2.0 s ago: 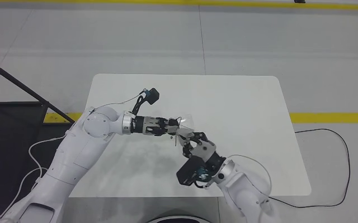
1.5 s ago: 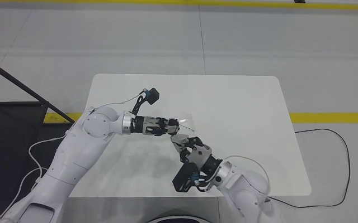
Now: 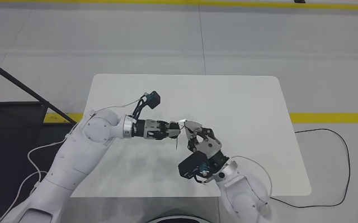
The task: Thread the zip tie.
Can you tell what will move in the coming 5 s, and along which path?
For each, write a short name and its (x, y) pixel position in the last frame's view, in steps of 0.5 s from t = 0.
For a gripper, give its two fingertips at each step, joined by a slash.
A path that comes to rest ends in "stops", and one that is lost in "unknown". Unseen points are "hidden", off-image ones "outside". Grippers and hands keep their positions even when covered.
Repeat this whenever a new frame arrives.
robot's right gripper: (184, 122)/(185, 121) (192, 115)/(192, 115) (181, 121)/(182, 121) (186, 122)/(186, 121) (188, 120)/(189, 120) (187, 120)/(188, 119) (181, 126)/(181, 126) (175, 127)/(175, 127) (174, 128)/(174, 128) stops

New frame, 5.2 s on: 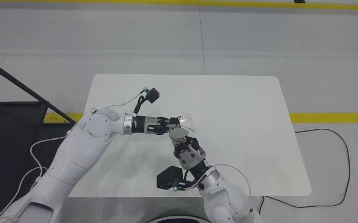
robot's left gripper: (181, 126)/(181, 126) (181, 126)/(181, 127) (181, 126)/(181, 127) (181, 126)/(181, 126) (181, 126)/(181, 126) (180, 125)/(180, 125) (180, 126)/(180, 126) (180, 131)/(180, 131) (181, 133)/(181, 133) stops
robot's right gripper: (171, 129)/(171, 129) (174, 128)/(174, 127) (174, 127)/(175, 127) (174, 127)/(174, 127) (167, 133)/(167, 133) (167, 138)/(167, 138) (172, 134)/(172, 134) (181, 126)/(181, 126) (187, 121)/(188, 120) (188, 119)/(188, 119) (192, 116)/(192, 116)

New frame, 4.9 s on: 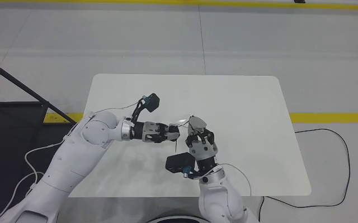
robot's left gripper: (181, 134)/(181, 135) (181, 134)/(181, 134) (180, 130)/(180, 130) (179, 128)/(179, 128) (179, 127)/(179, 127) (179, 125)/(179, 126) (181, 126)/(181, 126) (184, 129)/(184, 129) (184, 130)/(185, 131) (181, 124)/(181, 124) (181, 123)/(181, 123)
robot's right gripper: (191, 116)/(191, 116) (184, 118)/(185, 118) (169, 128)/(169, 128) (165, 138)/(165, 138) (169, 138)/(170, 137) (172, 135)/(172, 135) (180, 127)/(181, 126) (185, 121)/(185, 121) (188, 118)/(188, 118) (189, 122)/(189, 122) (188, 125)/(189, 125)

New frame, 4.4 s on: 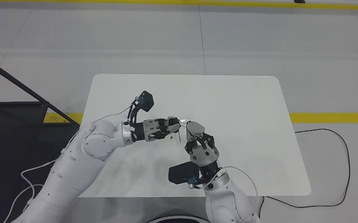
robot's right gripper: (188, 122)/(188, 122) (190, 124)/(190, 124) (185, 126)/(186, 126) (176, 132)/(176, 132) stops

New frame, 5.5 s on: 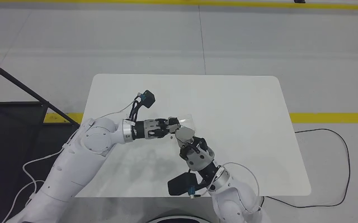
robot's left gripper: (181, 125)/(181, 125) (181, 125)/(181, 125) (181, 125)/(181, 125) (181, 125)/(181, 125) (182, 126)/(182, 126) (182, 126)/(182, 127) (183, 129)/(183, 130) (185, 132)/(185, 133) (185, 134)/(185, 134) (185, 134)/(186, 135) (184, 130)/(184, 130)
robot's right gripper: (176, 130)/(176, 130) (177, 129)/(177, 129) (175, 130)/(175, 130) (169, 140)/(169, 140) (173, 139)/(173, 139) (179, 133)/(180, 133) (183, 128)/(183, 128) (186, 124)/(186, 124) (186, 121)/(187, 121) (186, 119)/(187, 119) (186, 124)/(186, 123)

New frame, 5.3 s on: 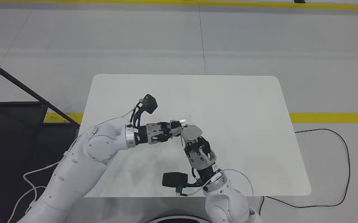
black zip tie: (182, 132) (178, 134) (177, 136) stops
robot's right gripper: (184, 127)/(184, 126) (177, 145)/(177, 145) (175, 145)/(175, 145) (173, 148)/(173, 148) stops

